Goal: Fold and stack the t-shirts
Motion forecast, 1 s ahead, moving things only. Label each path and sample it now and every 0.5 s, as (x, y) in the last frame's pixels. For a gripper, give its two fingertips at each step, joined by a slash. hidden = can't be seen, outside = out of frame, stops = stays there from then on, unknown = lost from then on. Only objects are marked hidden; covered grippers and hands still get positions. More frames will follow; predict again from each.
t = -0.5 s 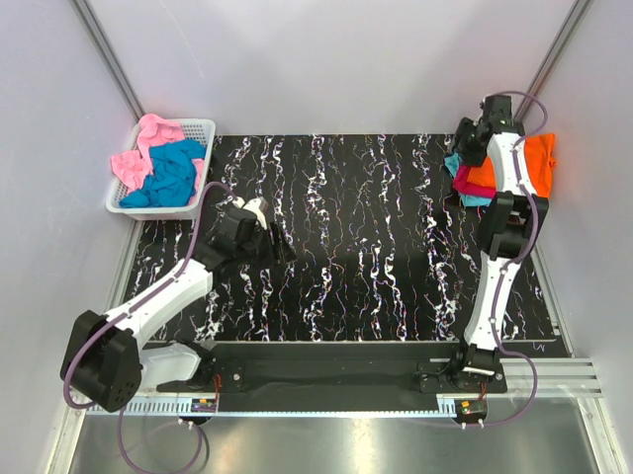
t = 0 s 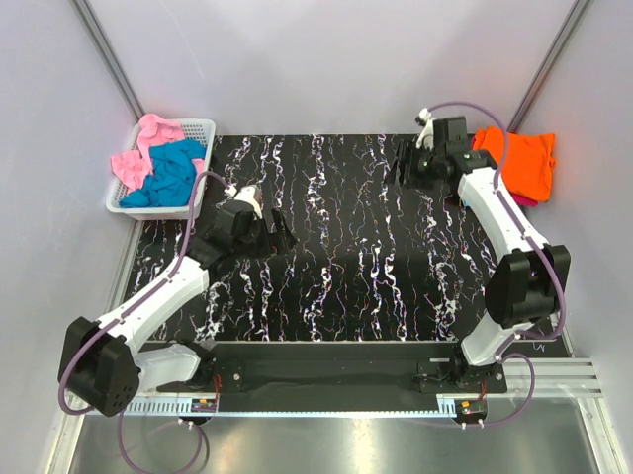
robot's left gripper: (265, 245)/(295, 241) (256, 238)/(288, 233) (256, 235)/(289, 230)
robot's right gripper: (385, 183)/(403, 185) (365, 225)/(382, 226) (353, 232)/(369, 233)

